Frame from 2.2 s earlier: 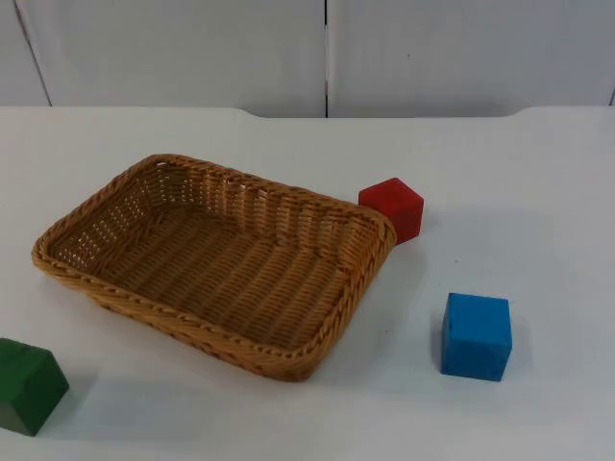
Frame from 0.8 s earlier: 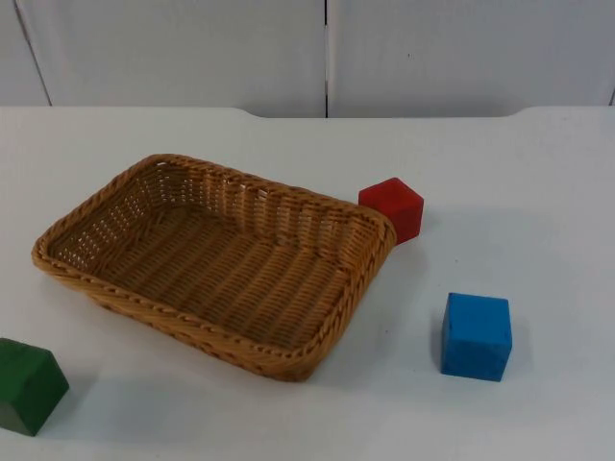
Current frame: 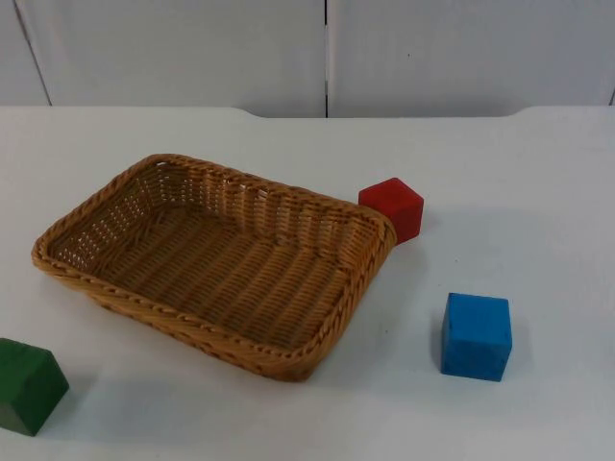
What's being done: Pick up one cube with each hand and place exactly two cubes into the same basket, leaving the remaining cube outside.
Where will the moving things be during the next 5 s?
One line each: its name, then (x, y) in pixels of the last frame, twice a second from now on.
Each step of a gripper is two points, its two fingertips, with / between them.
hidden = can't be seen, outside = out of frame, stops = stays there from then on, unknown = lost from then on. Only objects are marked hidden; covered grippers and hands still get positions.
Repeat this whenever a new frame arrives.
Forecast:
robot's left gripper: outside outside outside outside outside outside outside/(30, 338) outside/(48, 364) outside/(51, 428) outside/(56, 422) outside/(54, 422)
robot's right gripper: outside outside outside outside outside (564, 231)/(609, 171) (529, 311)/(548, 241) (481, 323)/(499, 256) (467, 350)/(480, 280) (463, 376)/(476, 307) (463, 351)/(471, 314)

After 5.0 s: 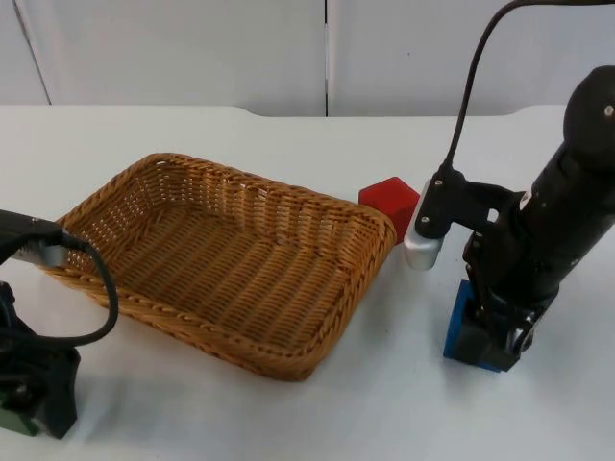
green cube: (22, 386) (18, 378) (14, 370) (3, 298) (6, 253) (43, 200) (88, 142) (117, 182) (146, 223) (149, 227) (158, 243)
blue cube: (481, 327) (486, 291) (490, 255) (502, 180) (495, 164) (435, 152) (362, 139) (328, 194) (294, 249) (294, 251) (278, 255)
robot's left gripper: outside/(54, 422) outside/(32, 416) outside/(17, 410) outside/(3, 319) outside/(6, 276) outside/(49, 195) (69, 161)/(115, 163) (115, 198)/(155, 197) (127, 239)/(166, 237) (130, 242)/(168, 240) (124, 243)/(176, 240)
robot's right gripper: (463, 351)/(471, 314) (466, 359)/(474, 322) (471, 293)/(480, 255) (481, 203)/(494, 164) (480, 195)/(495, 156) (446, 149)/(472, 117) (334, 161)/(360, 132) (273, 210)/(299, 186) (271, 259)/(297, 237) (271, 262)/(298, 241) (266, 265)/(300, 238)

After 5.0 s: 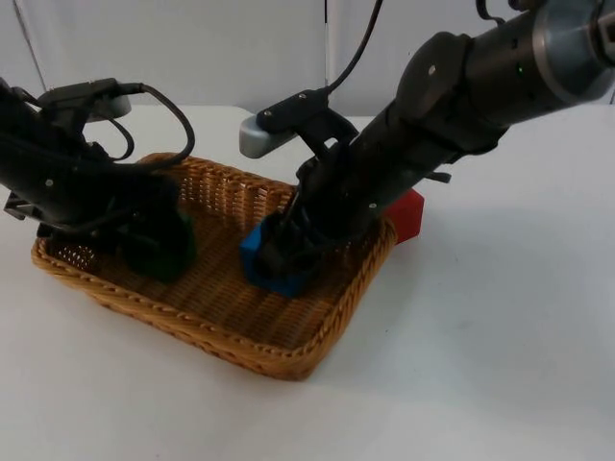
robot's left gripper: (124, 243)/(176, 240) (117, 182)/(172, 179) outside outside outside outside outside outside outside outside outside
robot's right gripper: (266, 265)/(300, 238) (253, 174)/(291, 147) outside outside (336, 20)/outside (381, 36)/(427, 6) outside (602, 36)/outside outside outside outside

